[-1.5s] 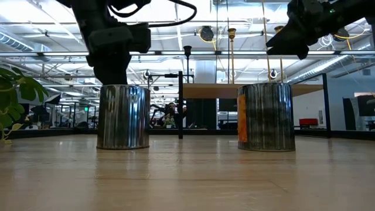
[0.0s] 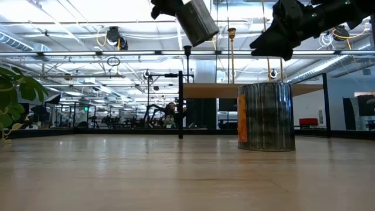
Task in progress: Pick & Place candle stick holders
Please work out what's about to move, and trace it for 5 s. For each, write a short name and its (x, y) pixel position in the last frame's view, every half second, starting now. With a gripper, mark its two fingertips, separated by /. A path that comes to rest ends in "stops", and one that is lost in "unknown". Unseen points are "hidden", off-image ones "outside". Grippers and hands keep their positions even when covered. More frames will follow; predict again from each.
ribbed metal candle holder: (197, 22) (199, 39) (200, 57) (201, 67) (200, 67) stops
ribbed metal candle holder with orange label: (266, 117) (266, 117) (266, 117) (266, 117) (266, 117) (266, 117) (266, 117) (266, 117) (266, 117) (268, 116) (267, 103)
robot's left gripper: (189, 18)/(189, 18) (191, 53)/(191, 53) (187, 58)/(187, 57) (192, 63)/(193, 63) (193, 62)/(193, 62) (194, 61)/(195, 60) (196, 51)/(197, 50) (176, 2)/(177, 1) (155, 26)/(155, 24) (152, 31)/(151, 29) (152, 30)/(152, 28)
robot's right gripper: (252, 42)/(254, 50) (250, 39)/(252, 46) (250, 39)/(252, 46) (230, 50)/(233, 54) (218, 62)/(223, 65) (216, 72)/(221, 74) (219, 64)/(223, 66) (248, 39)/(245, 47) (257, 68)/(253, 77) (257, 80)/(255, 88) (257, 89)/(257, 90)

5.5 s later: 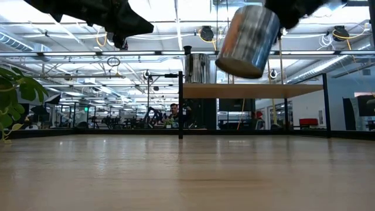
ribbed metal candle holder with orange label: (248, 42) (237, 36) (237, 60) (239, 70) (243, 69) stops
robot's right gripper: (242, 31)/(242, 31) (241, 25)/(241, 25) (244, 60)/(244, 60) (246, 62)/(246, 62) (247, 61)/(248, 62) (244, 57)/(247, 58) (270, 28)/(270, 34) (370, 41)/(368, 52) outside outside outside

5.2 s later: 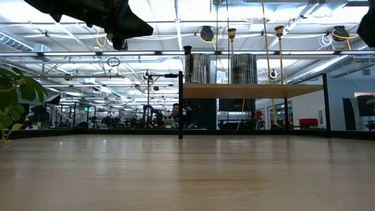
ribbed metal candle holder: hidden (363, 41) (282, 49) (294, 62) (293, 66) (292, 69) stops
robot's left gripper: (151, 33)/(152, 31) (152, 30)/(152, 29) (152, 31)/(152, 30) (152, 32)/(152, 30) (152, 31)/(152, 30) (152, 31)/(152, 29) (152, 31)/(152, 29) (152, 31)/(152, 29) (152, 31)/(152, 29) (150, 21)/(150, 19) (118, 1)/outside
robot's right gripper: outside (370, 28)/(370, 28) (289, 38)/(289, 38) (303, 49)/(303, 49) (305, 58)/(305, 58) (298, 61)/(298, 61) (301, 62)/(301, 62) (299, 67)/(300, 67) (298, 63)/(301, 63) (302, 46)/(305, 47) (296, 7)/(296, 9)

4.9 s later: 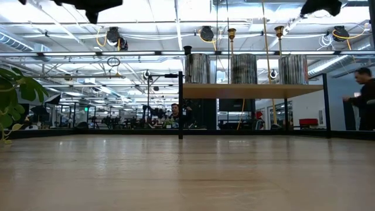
robot's left gripper: (123, 2)/(123, 1) (118, 17)/(117, 16) (113, 19)/(114, 17) (113, 35)/(112, 33) (108, 51)/(107, 50) (93, 45)/(92, 44) (93, 56)/(92, 55) stops
robot's right gripper: (300, 14)/(301, 17) outside (277, 23)/(277, 23) (287, 35)/(287, 35) (296, 43)/(296, 43) (299, 45)/(299, 46) (299, 56)/(299, 56) stops

